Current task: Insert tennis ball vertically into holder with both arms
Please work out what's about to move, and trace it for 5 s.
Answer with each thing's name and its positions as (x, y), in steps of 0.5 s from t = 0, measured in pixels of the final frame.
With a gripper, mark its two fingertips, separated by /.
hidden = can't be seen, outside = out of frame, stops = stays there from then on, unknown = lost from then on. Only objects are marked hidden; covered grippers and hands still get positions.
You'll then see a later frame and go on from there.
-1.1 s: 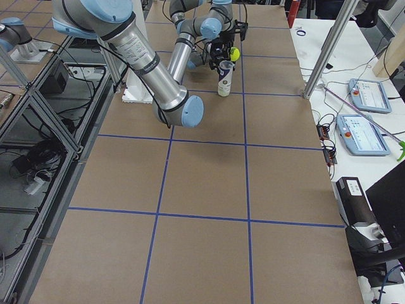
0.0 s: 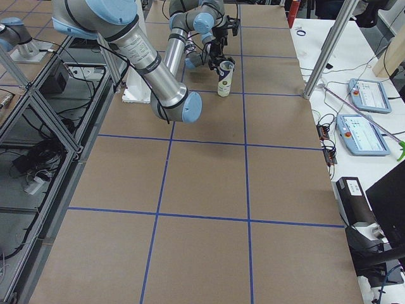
robot's left gripper: (233, 72)/(219, 75) (232, 71)/(219, 75) (232, 67)/(218, 70) (234, 58)/(220, 61) (241, 51)/(227, 54) (249, 42)/(237, 46) (254, 34)/(243, 39) (259, 24)/(249, 30) (263, 13)/(255, 20) (265, 8)/(257, 15) (265, 6)/(258, 14)
robot's right gripper: (226, 47)/(222, 58) (226, 46)/(223, 58) (231, 48)/(229, 60) (237, 52)/(236, 64) (252, 75)/(253, 88) (258, 108)/(262, 122) (249, 142)/(255, 160) (238, 179)/(245, 200) (231, 194)/(235, 216) stops

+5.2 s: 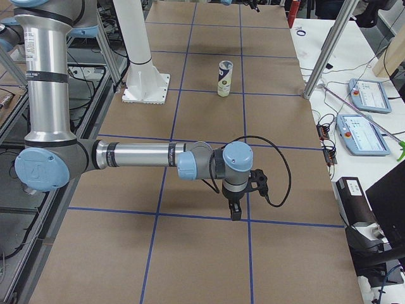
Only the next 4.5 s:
robot's left gripper: (265, 2)/(257, 11) outside/(256, 0) outside outside outside outside outside outside stops
robot's right gripper: (230, 194)/(234, 216) (230, 194)/(235, 216) (230, 195)/(235, 217) (230, 198)/(235, 220) (228, 201)/(233, 224) (226, 206)/(230, 228) stops

